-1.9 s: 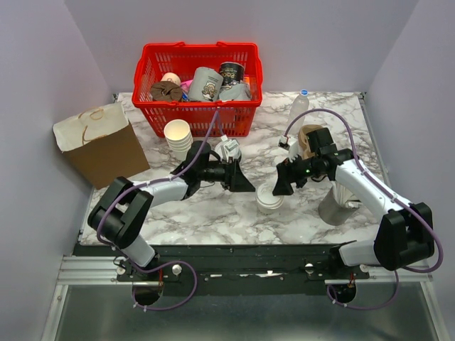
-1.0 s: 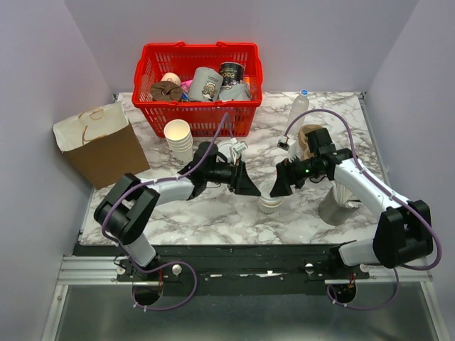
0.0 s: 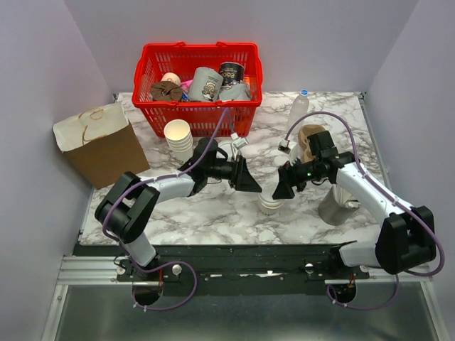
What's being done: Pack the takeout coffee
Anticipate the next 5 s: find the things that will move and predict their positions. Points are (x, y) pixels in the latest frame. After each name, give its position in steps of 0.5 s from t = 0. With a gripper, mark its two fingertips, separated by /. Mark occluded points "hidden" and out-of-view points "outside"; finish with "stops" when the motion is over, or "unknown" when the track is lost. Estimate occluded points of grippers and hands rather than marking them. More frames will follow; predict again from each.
robot's left gripper: (260, 187)/(262, 190) (262, 177)/(266, 181) (266, 184)/(269, 188) (265, 185)/(269, 189) (264, 186)/(268, 190) (263, 191)/(267, 194) (263, 191)/(266, 194) (262, 191)/(266, 193) (260, 184)/(265, 187) (256, 164)/(262, 172) (216, 130)/(226, 140)
robot's right gripper: (273, 196)/(281, 187) (275, 196)/(282, 185) (275, 197)/(283, 185) (277, 199)/(283, 186) (278, 199)/(284, 187) (278, 199)/(282, 190) (277, 199)/(280, 190) (277, 199)/(279, 192) (277, 203)/(281, 190) (279, 187)/(287, 170) (265, 219)/(253, 195)

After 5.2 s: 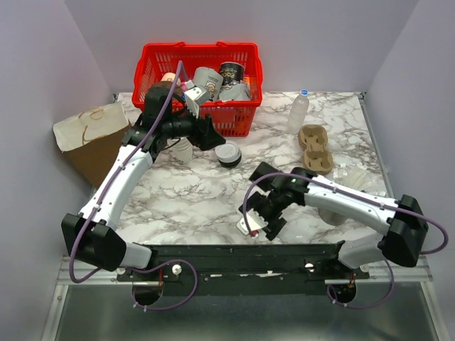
white lidded coffee cup: hidden hidden (277, 196) (276, 194) (275, 192) hidden (259, 156) stops
robot's left gripper: (215, 130)/(225, 140) (212, 129)/(222, 140) (211, 128)/(221, 137) (214, 131)/(223, 139) (214, 134)/(223, 142) (213, 134)/(223, 142) (212, 133)/(221, 141) (210, 134)/(220, 141) (211, 122)/(221, 128) (206, 109)/(218, 118) (203, 111)/(215, 120)
robot's right gripper: (266, 229)/(249, 212) (286, 229)/(266, 218) (269, 224)/(253, 207) (283, 251)/(272, 229) (285, 238)/(280, 218) (277, 228)/(271, 209) (263, 204)/(259, 185) (268, 196)/(264, 177) (291, 146)/(303, 133) (303, 142)/(318, 139) (308, 150)/(322, 149)

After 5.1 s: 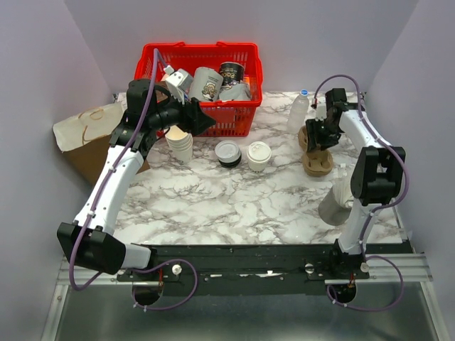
brown paper bag: (101, 145) (101, 145) (101, 145) (101, 145) (101, 145) (101, 145) (103, 144) (116, 154) (142, 162) (153, 165) (154, 174)
brown pulp cup carrier: (315, 149) (315, 148) (322, 141) (311, 137) (304, 139) (303, 143) (302, 144) (295, 135) (243, 138) (204, 146) (193, 151)
stack of white paper cups: (179, 140) (179, 140) (179, 140) (179, 140) (179, 140) (179, 140) (179, 140) (179, 140) (183, 138) (193, 135) (199, 134)
robot's left gripper: (202, 111)/(215, 120) (202, 112)/(214, 120) (192, 105)/(207, 115) (75, 83)/(104, 92) (65, 109)/(86, 120) (64, 112)/(80, 124) (75, 121)/(78, 123) (87, 137)/(87, 137) (127, 162)/(127, 162) (141, 165)/(141, 165) (122, 166)/(122, 166)
robot's right gripper: (308, 151)/(321, 149) (313, 150)/(320, 149) (321, 142)/(328, 141) (312, 141)/(318, 140) (304, 144)/(309, 143) (302, 148)/(307, 148) (302, 148)/(306, 148) (300, 142)/(303, 139) (250, 145)/(250, 136) (213, 158)/(211, 147) (203, 151)/(201, 139)

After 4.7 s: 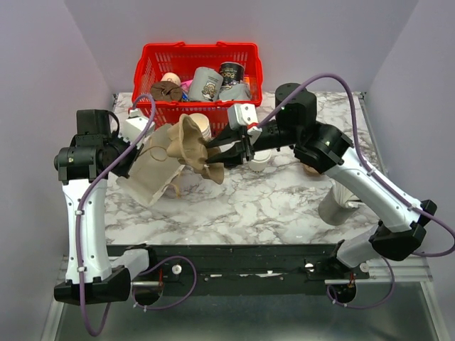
brown paper bag: (154, 166) (154, 179) (170, 179) (184, 173) (185, 171) (183, 171) (183, 171) (183, 173) (190, 187) (193, 187) (200, 194)
brown pulp cup carrier: (195, 148) (191, 152) (194, 166) (198, 163) (195, 164) (192, 161) (183, 159) (181, 169) (185, 177) (188, 186) (195, 192)
robot's left gripper: (132, 164)/(132, 164) (128, 166)/(128, 166) (149, 178)/(149, 178) (147, 170)/(157, 178) (156, 157)/(166, 166) (169, 150)/(177, 158) (178, 154)/(178, 154) (180, 159)/(180, 159) (181, 162)/(181, 162) (181, 168)/(181, 168) (184, 178)/(184, 178)
robot's right gripper: (206, 159)/(204, 148) (204, 164)/(201, 152) (208, 175)/(206, 163) (210, 173)/(208, 161) (206, 173)/(204, 162) (205, 162)/(203, 152) (194, 163)/(191, 152) (191, 172)/(187, 162) (192, 180)/(187, 170) (195, 188)/(190, 180) (209, 199)/(203, 192)

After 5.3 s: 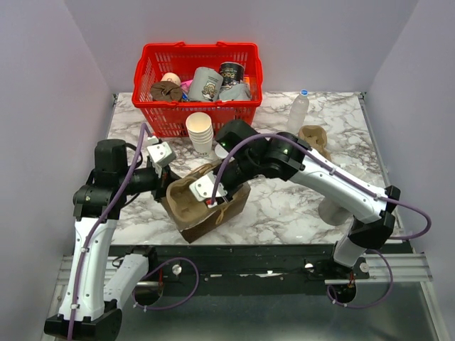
brown paper bag: (205, 203) (208, 201) (213, 201) (216, 202) (218, 201) (219, 201) (219, 202) (218, 203) (217, 201) (212, 190) (198, 212)
brown pulp cup carrier: (200, 197) (206, 201) (212, 200) (216, 200) (217, 202) (218, 203) (217, 205) (217, 207) (216, 205) (209, 197) (195, 211)
robot's left gripper: (188, 183)/(188, 183) (191, 185)/(191, 185) (190, 177)/(195, 185) (188, 161)/(197, 172) (184, 151)/(196, 162) (181, 151)/(194, 162) (180, 150)/(194, 162) (180, 158)/(193, 172) (187, 165)/(197, 177) (202, 174)/(202, 174) (183, 190)/(183, 190)
robot's right gripper: (211, 195)/(205, 187) (215, 203)/(209, 195) (220, 201)/(215, 193) (222, 200)/(218, 193) (224, 199)/(220, 192) (227, 203)/(223, 196) (232, 206)/(225, 193) (233, 200)/(225, 181) (231, 177)/(228, 150) (240, 127)/(251, 103) (250, 124)/(264, 104)

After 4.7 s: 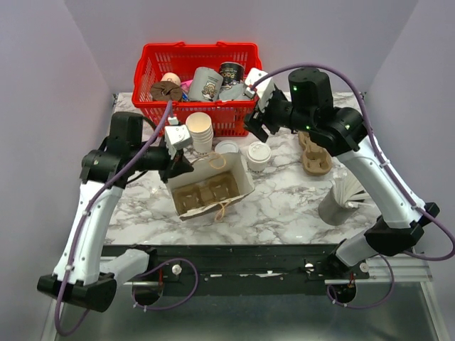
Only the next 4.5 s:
brown paper bag: (210, 185) (192, 223) (185, 231) (187, 236) (192, 226) (194, 218) stops
brown pulp cup carrier: (206, 193) (190, 219) (186, 224) hidden (198, 228) stops
robot's left gripper: (195, 168)/(195, 168) (175, 205)/(175, 205) (173, 219)/(173, 219) (177, 221)/(177, 221) (186, 203)/(186, 203) (182, 193)/(187, 204) (180, 191)/(186, 202) stops
robot's right gripper: (244, 125)/(256, 103) (251, 124)/(265, 105) (252, 140)/(263, 121) (250, 148)/(264, 130) (255, 151)/(270, 137) (254, 155)/(268, 142) (250, 156)/(264, 143) stops

